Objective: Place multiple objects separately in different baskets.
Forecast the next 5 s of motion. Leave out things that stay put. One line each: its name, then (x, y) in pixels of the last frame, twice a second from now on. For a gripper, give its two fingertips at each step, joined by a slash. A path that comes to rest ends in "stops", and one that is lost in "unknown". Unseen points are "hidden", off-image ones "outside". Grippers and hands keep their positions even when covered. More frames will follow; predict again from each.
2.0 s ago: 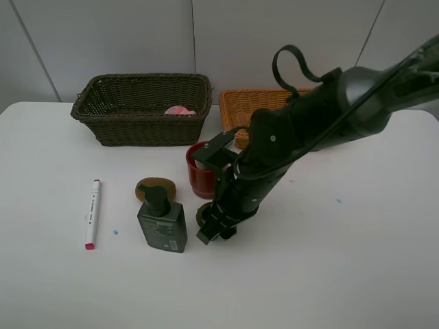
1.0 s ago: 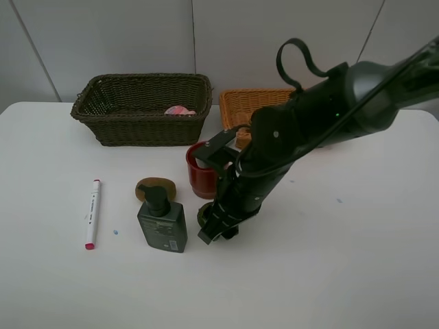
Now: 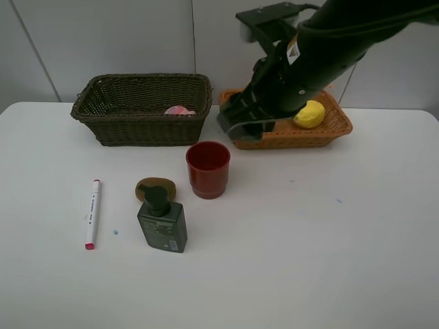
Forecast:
green lime: (246, 123) (270, 87) (287, 84) (288, 108) (288, 109) (289, 112) (290, 116) stops
right gripper: (233, 136)/(258, 129) (257, 94)/(282, 94) (274, 89)/(298, 90) (276, 112)/(300, 114) (275, 112)/(300, 115) (273, 105)/(304, 107) (270, 98)/(308, 98) (268, 91)/(313, 89) (246, 116)/(291, 111) (223, 142)/(268, 134) (209, 165)/(252, 155)

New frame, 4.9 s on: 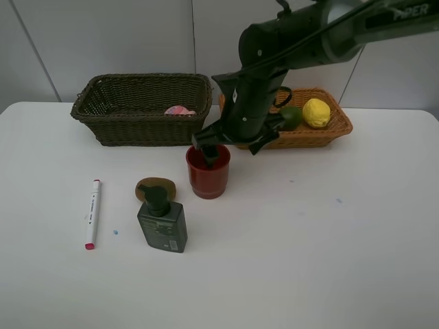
red cup: (208, 169) (208, 169) (209, 175) (210, 175) (211, 174) (211, 171) (209, 145) (206, 115) (195, 69) (173, 54) (169, 59)
right gripper: (209, 164)/(253, 154) (205, 168)/(246, 161) (220, 171)/(228, 171) (221, 171)/(227, 171) (222, 170)/(226, 169) (222, 167)/(227, 166) (221, 140)/(225, 139) (218, 110)/(223, 110) (206, 67)/(211, 67) (176, 60)/(181, 62) (170, 69)/(175, 70)

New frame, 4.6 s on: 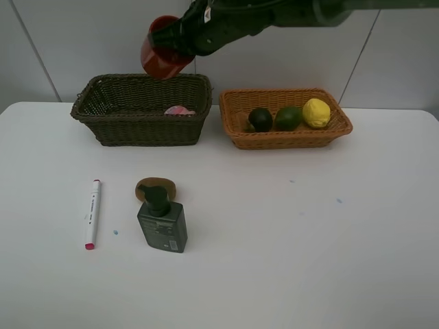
red cup: (167, 49) (169, 63) (174, 77) (182, 86) (178, 87) (162, 92) (148, 99) (140, 103) stops
right gripper: (167, 58)/(172, 60) (171, 73)/(176, 74) (177, 86)/(182, 87) (185, 94)/(191, 95) (181, 95)/(195, 96) (173, 94)/(206, 94) (178, 66)/(220, 62) (183, 25)/(233, 24) (201, 6)/(255, 10) (314, 35)/(383, 8) outside

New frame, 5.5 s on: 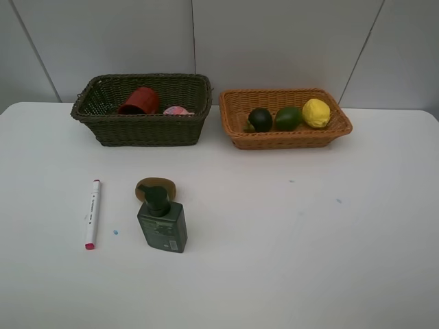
left gripper: outside outside outside outside outside outside outside outside outside (29, 97)/(4, 36) (98, 154)/(108, 88)

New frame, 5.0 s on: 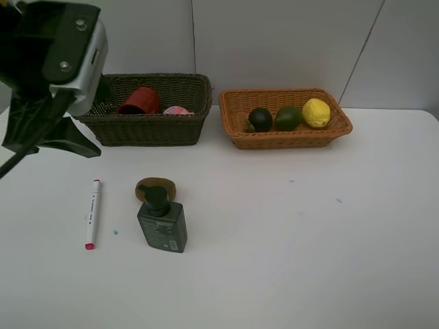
dark green pump bottle: (162, 221) (162, 221) (162, 221) (162, 221) (162, 222) (161, 223) (161, 223) (162, 206) (150, 120) (111, 34) (89, 18)
left gripper: (98, 154)/(108, 88) (134, 196)/(153, 141) (138, 218)/(166, 169) (152, 226)/(175, 182) (153, 227)/(173, 192) (154, 227)/(170, 202) (154, 228)/(168, 207) (154, 212)/(169, 191) (141, 128)/(157, 107) outside (82, 38)/(102, 29)

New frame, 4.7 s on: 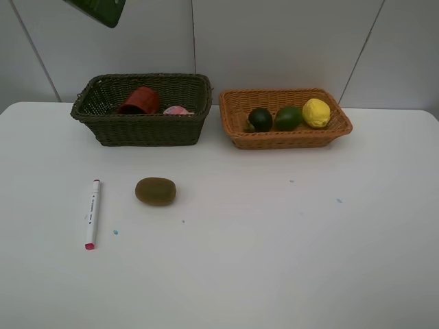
dark green pump bottle: (91, 0) (87, 32) (106, 70) (102, 96) (105, 97) (108, 97) (110, 97) (111, 97) hidden hidden hidden
left gripper: outside (82, 38)/(102, 29) (97, 71)/(118, 67) (90, 99)/(114, 95) (86, 101)/(117, 96) (83, 104)/(119, 97) (75, 92)/(117, 89) (71, 60)/(107, 67) (87, 72)/(113, 71) (113, 125)/(133, 99) (130, 171)/(144, 135)

